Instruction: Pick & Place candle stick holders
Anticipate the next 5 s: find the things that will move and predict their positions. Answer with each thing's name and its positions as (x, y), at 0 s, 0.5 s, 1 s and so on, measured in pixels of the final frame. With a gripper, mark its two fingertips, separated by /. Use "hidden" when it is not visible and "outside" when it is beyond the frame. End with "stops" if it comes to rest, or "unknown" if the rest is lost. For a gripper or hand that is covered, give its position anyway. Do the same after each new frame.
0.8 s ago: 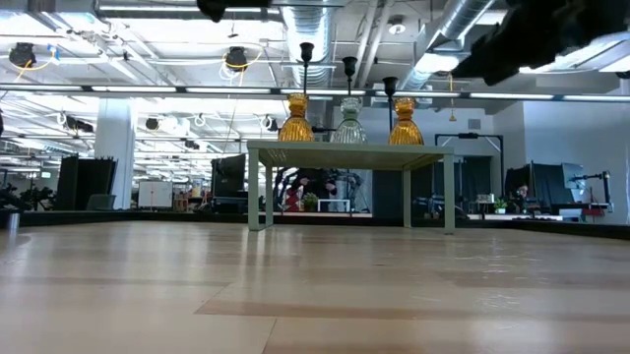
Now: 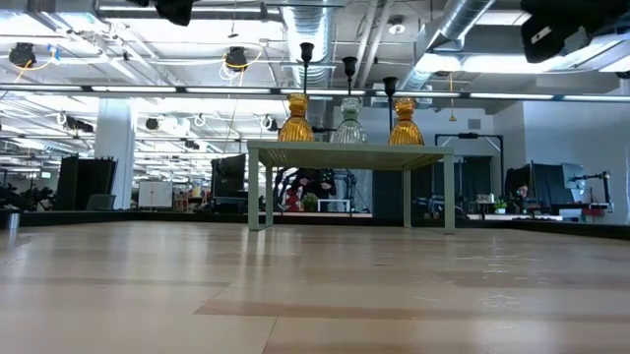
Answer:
robot's left gripper: outside outside outside outside outside outside outside outside (70, 29)/(69, 28) (28, 44)/(26, 43) (8, 34)/(6, 34)
robot's right gripper: (522, 7)/(522, 7) (548, 6)/(548, 6) (543, 6)/(543, 6) (547, 16)/(547, 16) (558, 51)/(558, 51) stops

